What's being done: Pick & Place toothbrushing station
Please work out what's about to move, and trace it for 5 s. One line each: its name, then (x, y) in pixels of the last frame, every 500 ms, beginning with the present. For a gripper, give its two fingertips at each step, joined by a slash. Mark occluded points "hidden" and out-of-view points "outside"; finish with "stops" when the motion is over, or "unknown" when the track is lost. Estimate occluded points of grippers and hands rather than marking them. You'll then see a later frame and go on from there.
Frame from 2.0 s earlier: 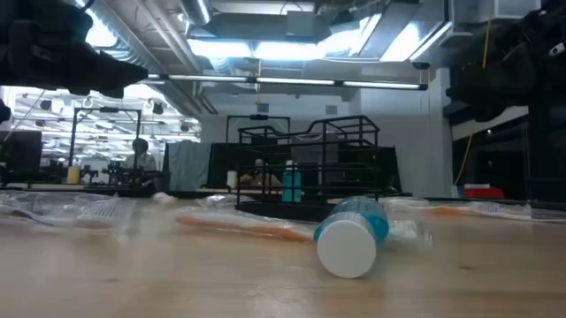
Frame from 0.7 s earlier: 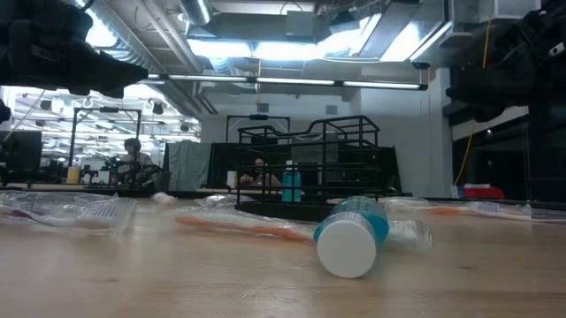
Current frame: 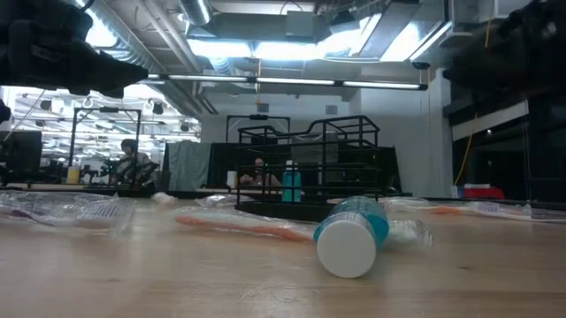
left gripper: (147, 74)/(148, 71) (145, 55)/(146, 51) (142, 26)/(144, 22) outside outside outside outside outside outside outside outside
right gripper: (442, 76)/(444, 72) (447, 74)/(446, 47) (462, 64)/(456, 24) outside outside outside outside outside (411, 60)/(406, 51) (408, 136)/(400, 128) (390, 178)/(383, 165)

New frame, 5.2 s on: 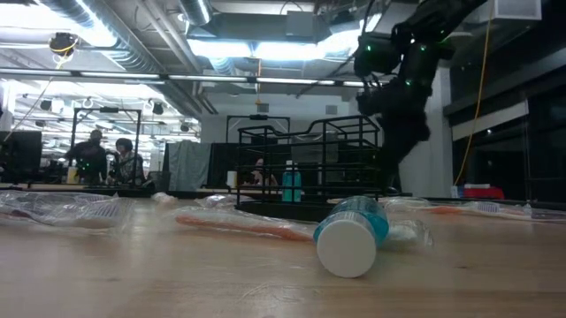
right gripper: (381, 189)/(376, 175) (321, 119)/(311, 109) (302, 131)/(289, 123) (302, 147)/(287, 141) (296, 146)/(287, 140) (293, 140)/(288, 135) (292, 145)/(288, 140) (296, 150)/(293, 145) (295, 143)/(292, 139) (291, 131)/(287, 126) (293, 149)/(290, 144)

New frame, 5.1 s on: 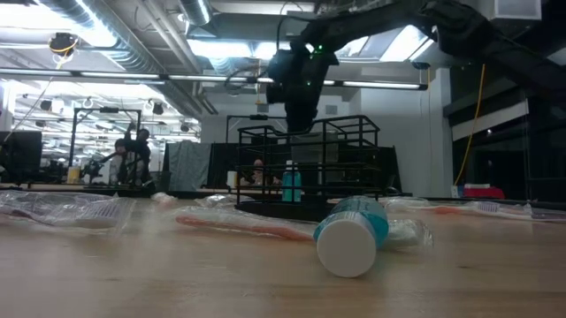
teal mouthwash bottle with white cap: (292, 182) (292, 182) (292, 182) (292, 182) (292, 182) (292, 182) (292, 182) (292, 182) (296, 169) (303, 125) (309, 85)
right gripper: (294, 152)/(290, 148) (294, 157)/(290, 153) (294, 162)/(291, 158) (294, 165)/(290, 160) (292, 165)/(289, 161) (292, 167)/(288, 162) (292, 169)/(288, 164) (292, 169)/(288, 165) (297, 155)/(294, 152) (306, 108)/(301, 105) (314, 66)/(306, 63)

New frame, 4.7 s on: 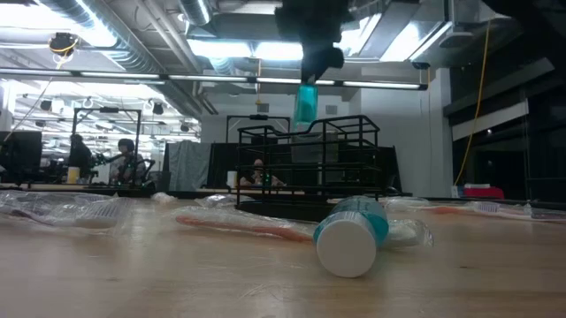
teal mouthwash bottle with white cap: (306, 101) (311, 75) (311, 76) (309, 84) (310, 87) (314, 99) (319, 116) (323, 129) stops
right gripper: (310, 83)/(304, 80) (317, 54)/(307, 52) (320, 54)/(307, 53) (320, 63)/(304, 62) (321, 66)/(304, 65) (321, 70)/(306, 67) (321, 73)/(306, 66) (320, 76)/(307, 65) outside outside outside

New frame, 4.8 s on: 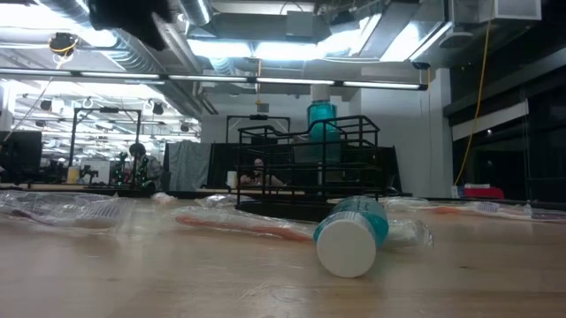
teal mouthwash bottle with white cap: (352, 235) (352, 235) (352, 235) (352, 235) (352, 235) (352, 235) (336, 235) (316, 235) (301, 235) stops
orange toothbrush in clear wrapper: (299, 228) (299, 228) (299, 228) (299, 228) (299, 228) (299, 228) (285, 227) (268, 227) (255, 226) stops
left gripper: (161, 49)/(170, 20) (212, 72)/(240, 33) (262, 95)/(310, 46) (271, 137)/(340, 78) (285, 196)/(389, 141) (284, 237)/(388, 196) (311, 185)/(388, 151) (347, 111)/(392, 81) (370, 62)/(388, 37) (346, 116)/(359, 95) (321, 170)/(329, 153)

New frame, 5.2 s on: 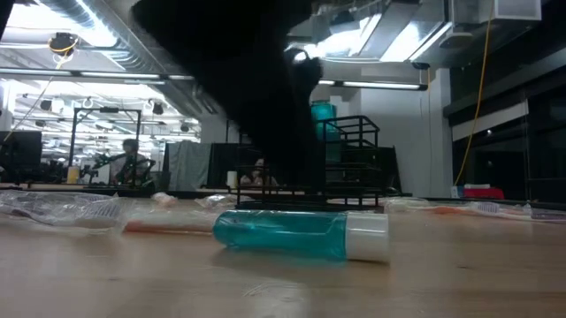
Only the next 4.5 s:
teal mouthwash bottle with white cap: (302, 235) (302, 235) (295, 236) (284, 237) (275, 219) (275, 127) (275, 35) (268, 27) (260, 41) (252, 54)
left gripper: (311, 192)/(317, 177) (364, 204)/(361, 187) (381, 223)/(374, 206) (373, 247)/(367, 231) (360, 245)/(354, 229) (329, 133)/(322, 125) (298, 22)/(289, 21) (286, 8)/(275, 8) (279, 19)/(266, 18) (271, 30)/(257, 28)

